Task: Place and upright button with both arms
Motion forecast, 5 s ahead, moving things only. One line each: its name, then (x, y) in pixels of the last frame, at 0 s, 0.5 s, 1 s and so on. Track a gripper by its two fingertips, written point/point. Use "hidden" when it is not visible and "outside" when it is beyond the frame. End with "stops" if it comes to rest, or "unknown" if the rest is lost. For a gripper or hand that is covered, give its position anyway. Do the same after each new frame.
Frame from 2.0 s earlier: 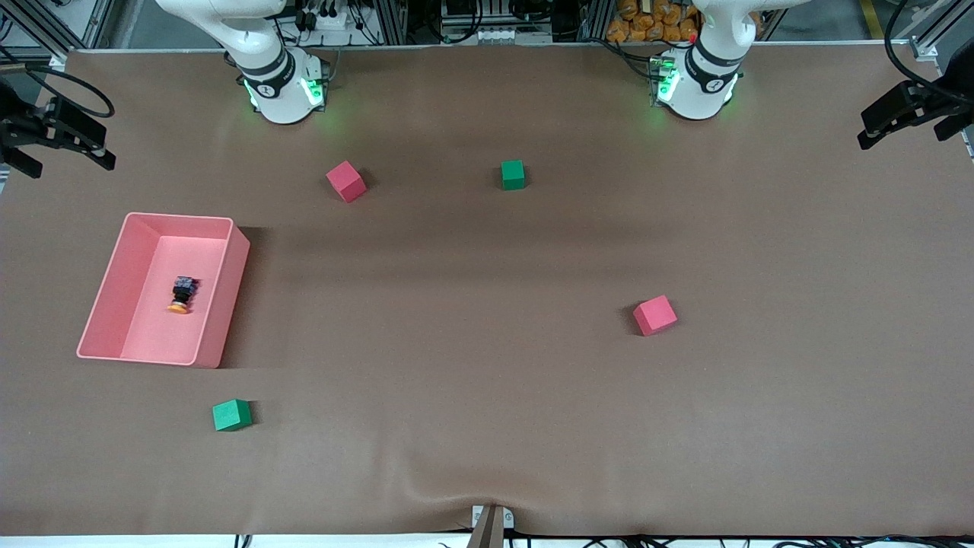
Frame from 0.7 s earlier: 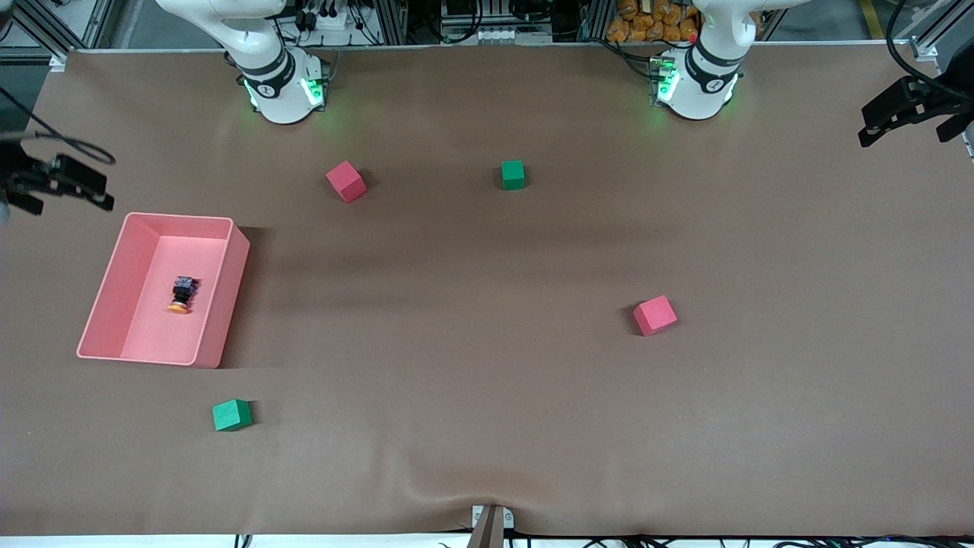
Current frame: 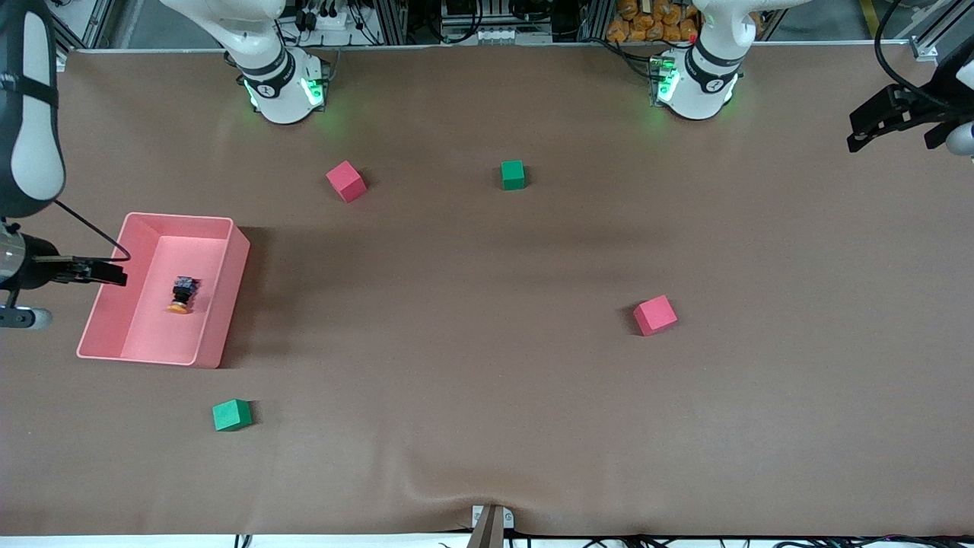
black push button with orange cap: (183, 294) (183, 294) (183, 294) (183, 294) (183, 294) (183, 294) (162, 294) (166, 294) (306, 298) (440, 297) (501, 288)
robot's left gripper: (853, 147)/(925, 143) (840, 170)/(911, 168) (837, 174)/(908, 172) (827, 175)/(897, 173) (826, 178)/(894, 176) (823, 182)/(891, 180) (819, 189)/(886, 188) stops
robot's right gripper: (69, 277)/(121, 280) (106, 283)/(150, 284) (131, 294)/(171, 294) (153, 296)/(190, 295) (163, 297)/(196, 296) (177, 299)/(190, 299) (150, 301)/(163, 300) (153, 300)/(168, 299) (296, 305)/(312, 306) (429, 305)/(445, 305) (490, 292)/(505, 291)

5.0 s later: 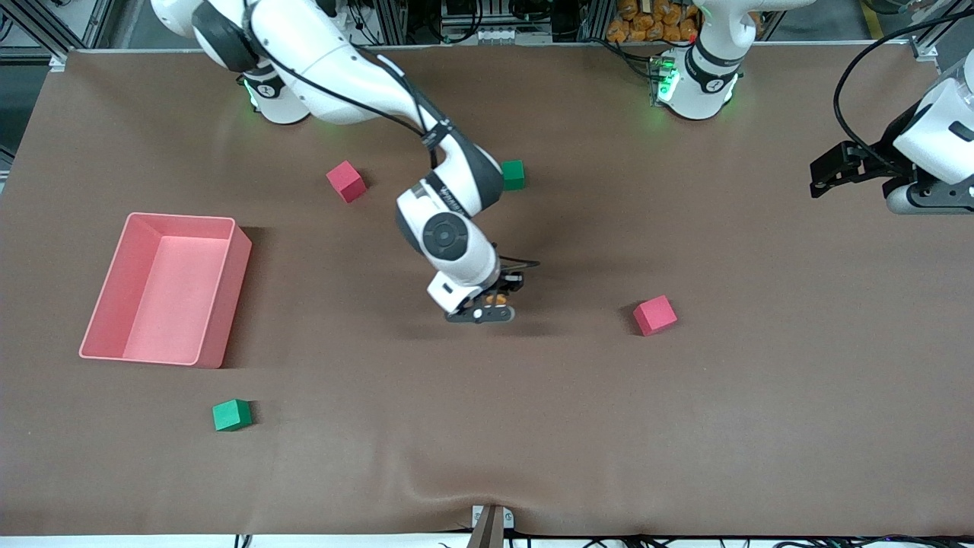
black push button with orange cap: (502, 288) (524, 270) stops
robot's left gripper: (815, 193)/(882, 192) (814, 192)/(882, 192) (807, 187)/(873, 188) (751, 203)/(812, 204) (621, 221)/(673, 216) (558, 252)/(603, 249) (517, 259)/(558, 258) (506, 262)/(540, 261) (508, 263)/(538, 263) stops
robot's right gripper: (491, 291)/(506, 291) (514, 272)/(528, 270) (498, 285)/(533, 282) (407, 331)/(451, 333) (295, 336)/(340, 348) (205, 310)/(251, 326) (108, 238)/(166, 248) (75, 191)/(136, 197) (38, 193)/(105, 195) (28, 197)/(97, 198) (29, 193)/(98, 195)

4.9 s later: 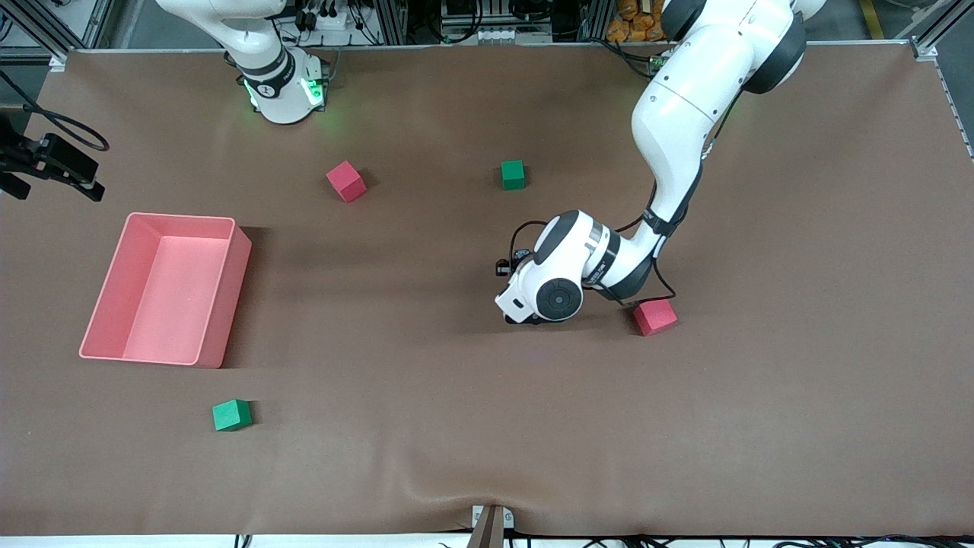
black push button with orange cap: (524, 268) (524, 268) (518, 271) (504, 271) (486, 281) (460, 276) (442, 270) (442, 272) stops
robot's left gripper: (510, 261)/(532, 260) (513, 261)/(529, 261) (507, 266)/(523, 264) (493, 266)/(510, 263) (479, 280)/(496, 277) (447, 273)/(464, 269) (433, 269)/(449, 266) (433, 272)/(448, 270) (440, 274)/(455, 272) (441, 275)/(458, 272) (425, 255)/(462, 248)

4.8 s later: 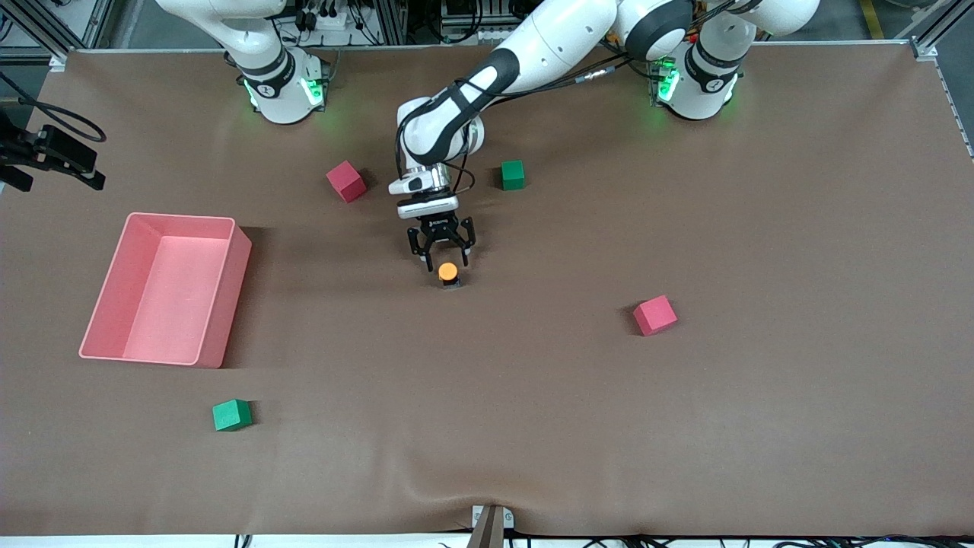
robot's left gripper: (433, 270)/(464, 265) (411, 222)/(448, 213) (392, 184)/(434, 172) (444, 209)/(491, 192) (515, 233)/(567, 215) (585, 247)/(642, 231) (679, 251)/(741, 239) (720, 246)/(783, 232) (751, 244)/(814, 230) (774, 238)/(838, 225) (791, 230)/(856, 218)

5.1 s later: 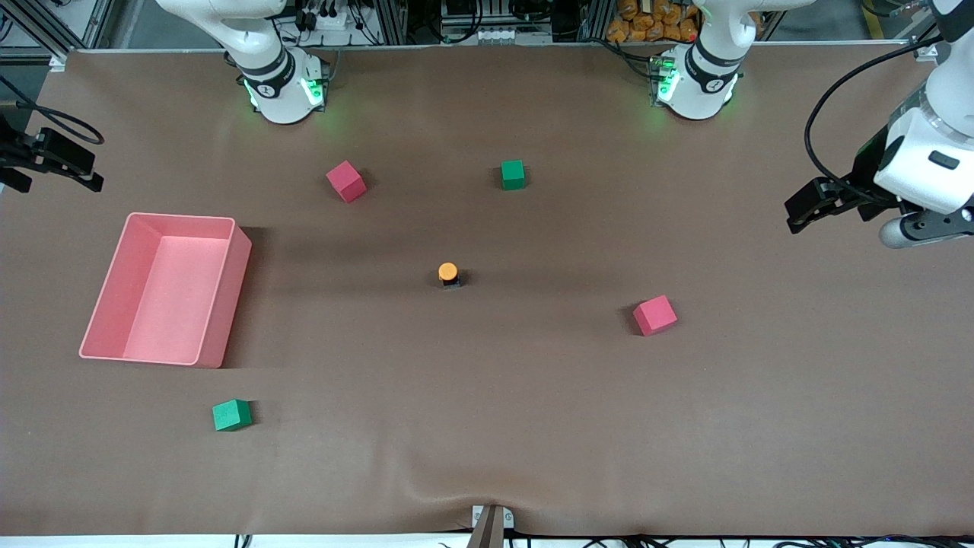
robot's left gripper: (793, 228)/(859, 216) (798, 228)/(863, 214) (794, 227)/(859, 214) (789, 227)/(855, 215) (787, 226)/(853, 216) (789, 226)/(855, 217) (790, 227)/(856, 218) (794, 228)/(860, 218) (805, 227)/(872, 218) (830, 218)/(899, 209) (839, 203)/(908, 194)

